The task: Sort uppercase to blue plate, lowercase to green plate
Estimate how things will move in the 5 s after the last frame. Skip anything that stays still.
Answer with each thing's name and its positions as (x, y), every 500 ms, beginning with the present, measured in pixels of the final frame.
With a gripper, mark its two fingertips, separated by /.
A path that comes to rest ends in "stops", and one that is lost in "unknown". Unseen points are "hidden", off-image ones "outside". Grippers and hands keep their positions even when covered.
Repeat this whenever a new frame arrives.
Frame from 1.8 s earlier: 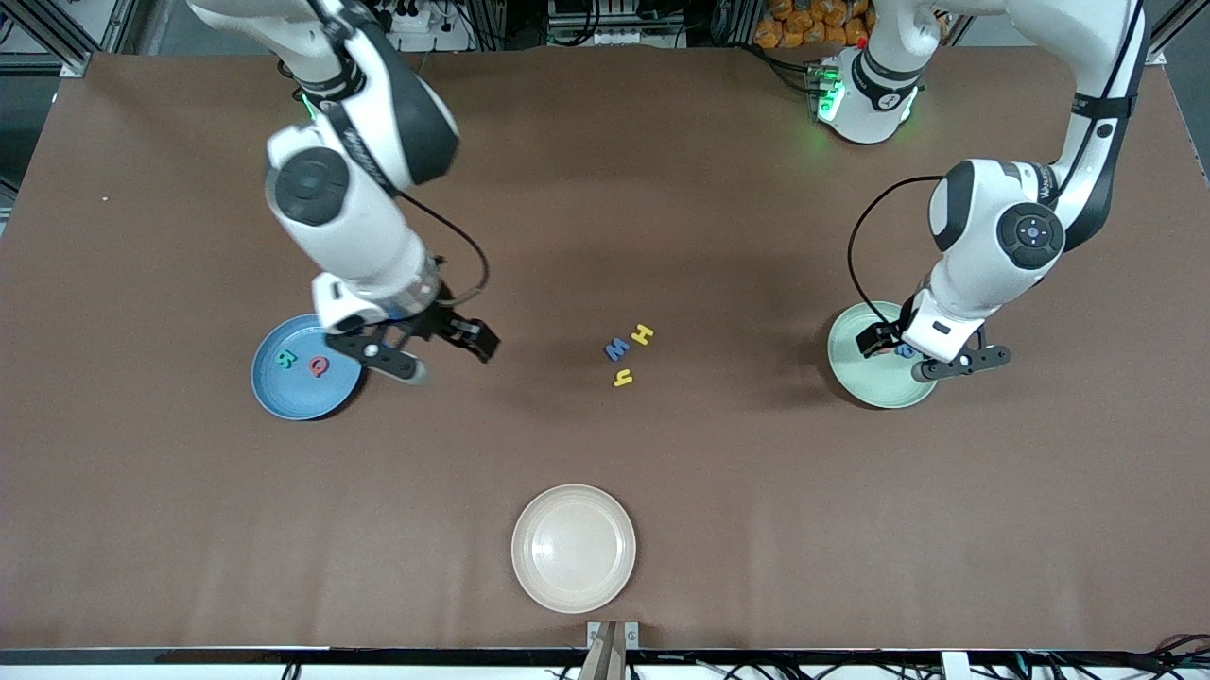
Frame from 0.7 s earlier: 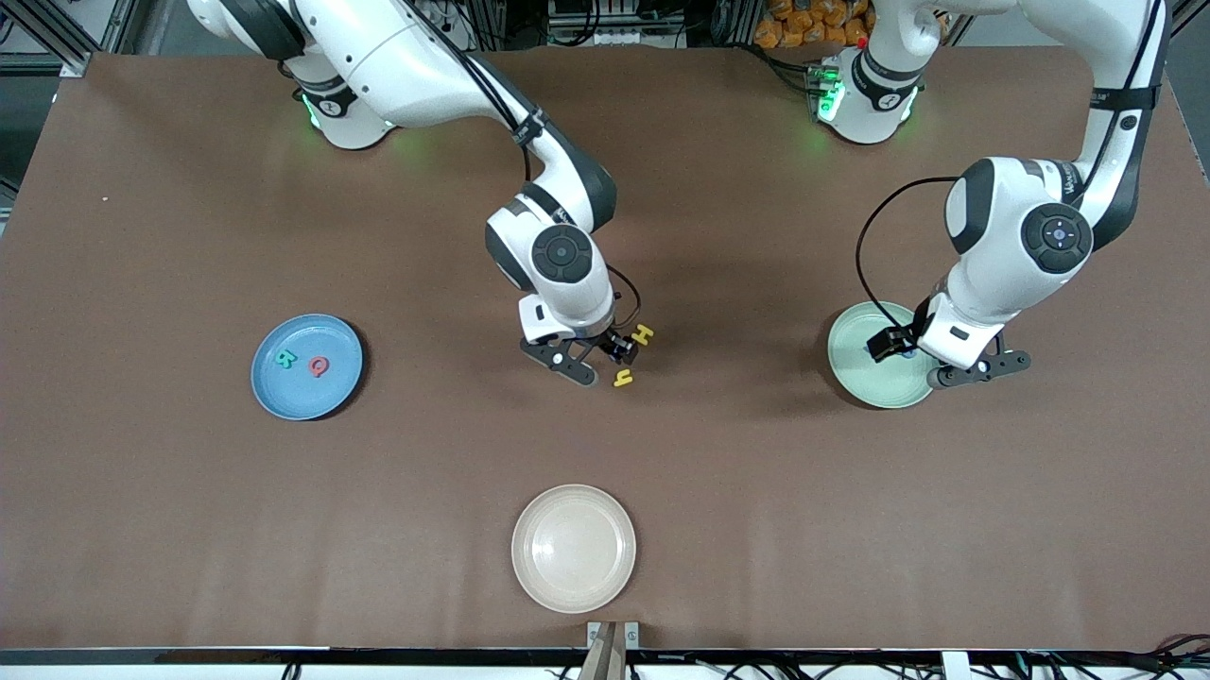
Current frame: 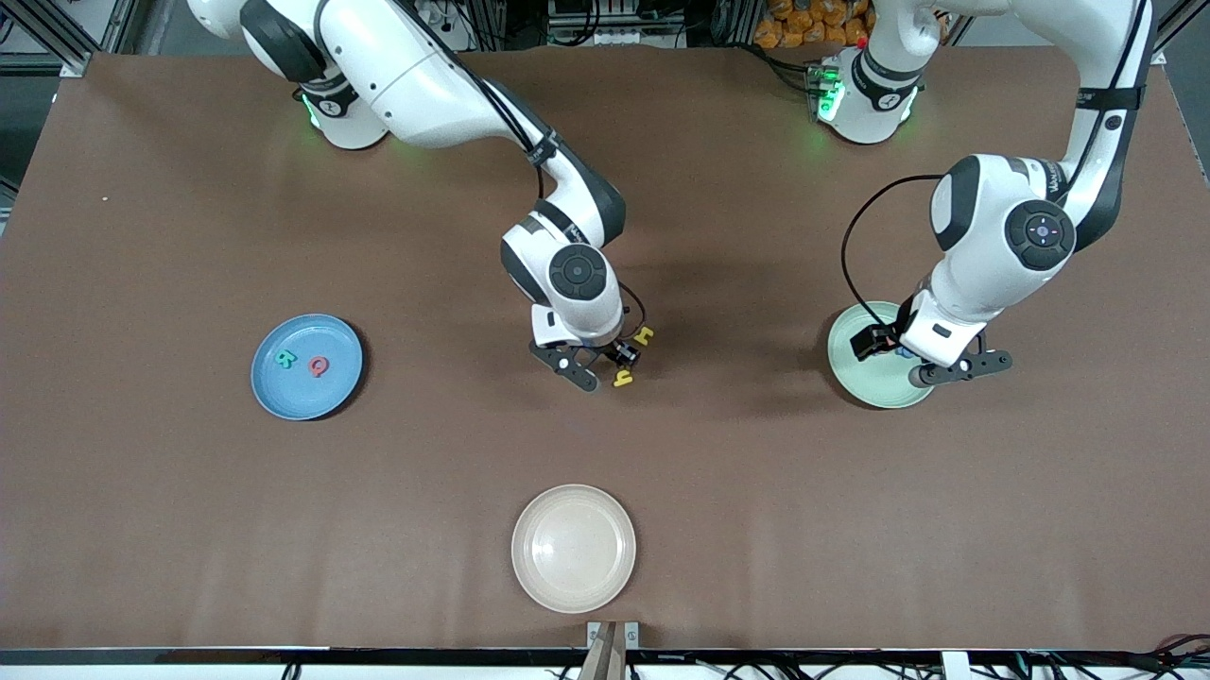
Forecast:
blue uppercase letter M: (616, 349) (616, 349) (616, 349) (616, 349) (616, 349) (616, 349) (605, 350) (523, 340) (355, 316) (294, 330) (320, 346)
robot's left gripper: (861, 357)/(914, 346) (860, 356)/(912, 346) (867, 357)/(919, 347) (867, 357)/(920, 347) (869, 357)/(921, 347) (879, 357)/(932, 348) (880, 357)/(933, 348) (872, 355)/(926, 348) (815, 342)/(871, 348) (741, 341)/(794, 359) (673, 347)/(720, 373)
robot's right gripper: (589, 342)/(620, 363) (595, 342)/(622, 361) (597, 338)/(621, 355) (598, 339)/(621, 355) (600, 342)/(621, 357) (605, 348)/(619, 358) (597, 345)/(613, 355) (501, 346)/(520, 354) (341, 321)/(362, 325) (286, 335)/(305, 337) (298, 344)/(324, 348)

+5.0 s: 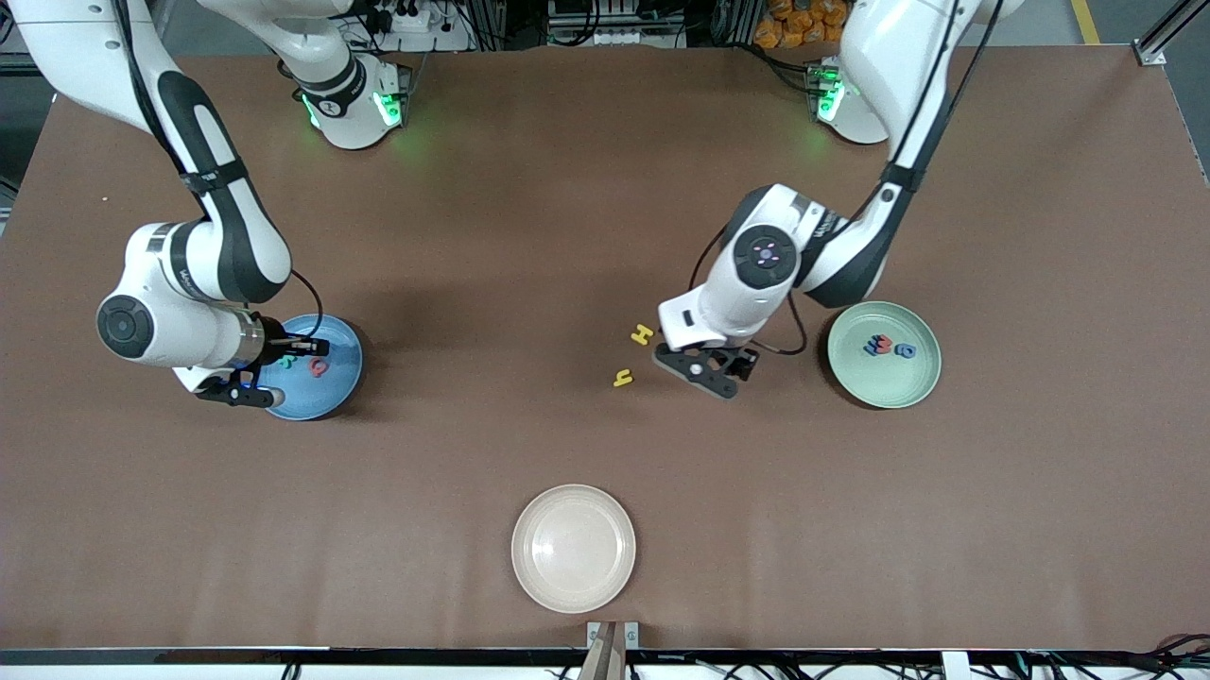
robot's left gripper: (674, 347)/(721, 373) (643, 345)/(682, 380) (618, 346)/(644, 378) (614, 354)/(634, 383) (614, 356)/(633, 384) (616, 359)/(633, 384) (616, 362)/(632, 386) (616, 365)/(631, 387) (618, 370)/(628, 386) (620, 375)/(627, 386) (622, 381)/(629, 392)
robot's right gripper: (298, 344)/(324, 348) (272, 352)/(321, 358) (263, 348)/(318, 349) (218, 339)/(278, 341) (170, 331)/(233, 335) (117, 299)/(183, 303) (84, 280)/(157, 283) (85, 279)/(159, 282) (85, 279)/(160, 282) (86, 280)/(160, 283) (108, 282)/(180, 282)

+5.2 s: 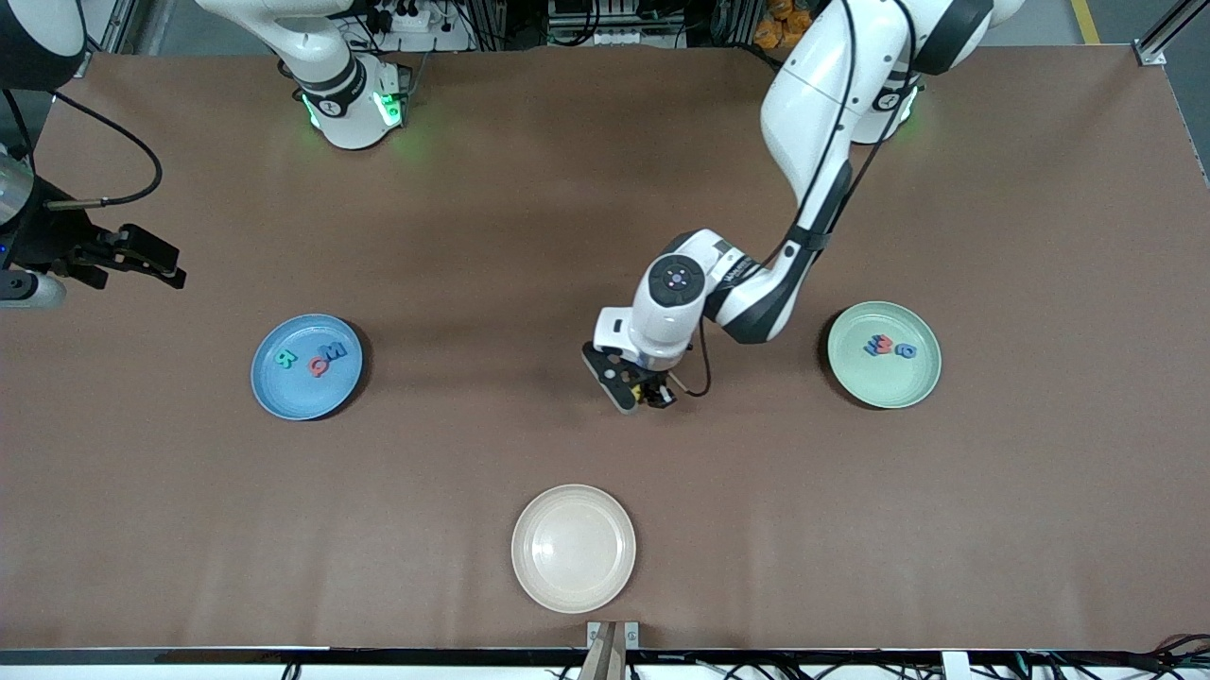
yellow lowercase letter: (637, 393) hidden hidden hidden (885, 366) stops
yellow uppercase letter H: hidden (641, 334) (641, 334) (641, 334) (641, 334) (641, 334) hidden (641, 334) (641, 335) (639, 336) (540, 360)
robot's left gripper: (634, 389)/(643, 400) (753, 399)/(764, 409) (884, 371)/(898, 377) (884, 358)/(898, 362) (874, 354)/(915, 367) (884, 353)/(936, 364) (928, 323)/(983, 320) (1004, 274)/(1068, 267) (1026, 205)/(1098, 200) (1035, 186)/(1111, 181) (1040, 185)/(1118, 180)
robot's right gripper: (109, 282)/(181, 282) (107, 282)/(179, 282) (119, 288)/(191, 286) (242, 310)/(309, 309) (447, 309)/(507, 317) (565, 303)/(615, 316) (614, 309)/(658, 324) (630, 322)/(665, 336) (626, 324)/(654, 337) (626, 331)/(642, 338) (554, 357)/(572, 365)

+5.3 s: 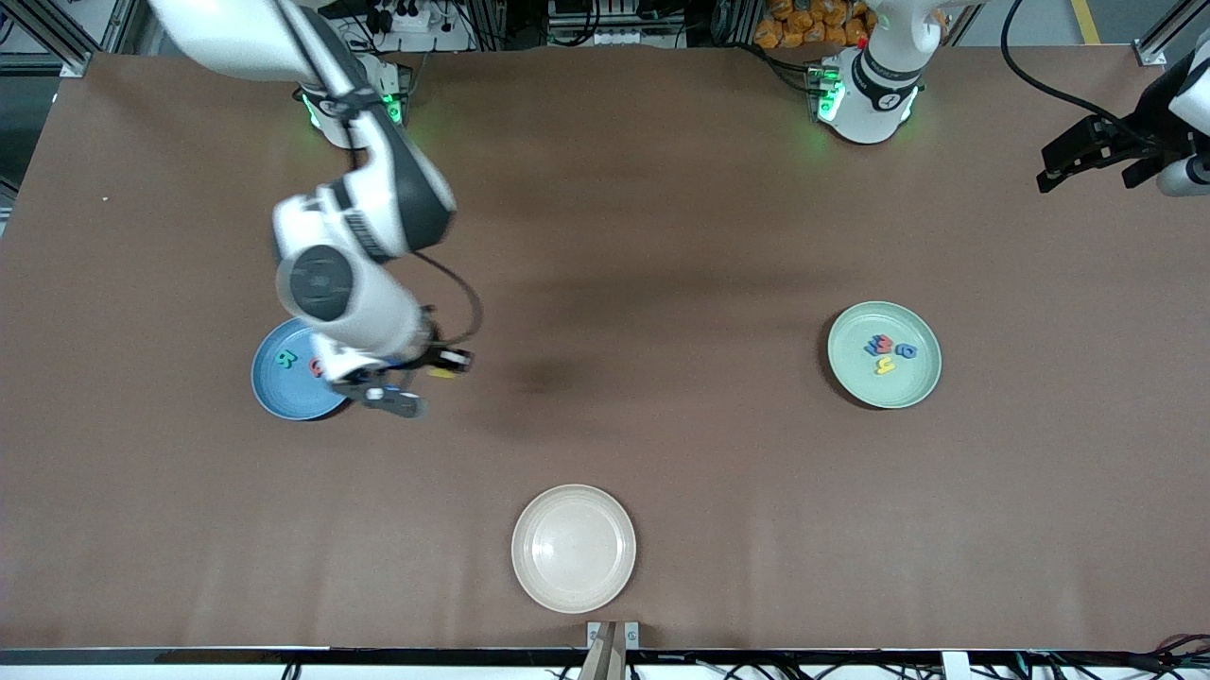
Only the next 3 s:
yellow uppercase letter H: (441, 372) (325, 364) (290, 372) (296, 382) stops
robot's left gripper: (1042, 187)/(1120, 181) (1040, 189)/(1119, 184) (1022, 188)/(1101, 184) (1024, 189)/(1102, 183) (1023, 190)/(1101, 184) (1019, 193)/(1098, 188) (1019, 198)/(1097, 193)
robot's right gripper: (439, 359)/(459, 366) (291, 346)/(310, 350) (281, 358)/(298, 361) (260, 374)/(295, 380) (182, 375)/(235, 384) (69, 336)/(132, 343) (7, 293)/(79, 300)

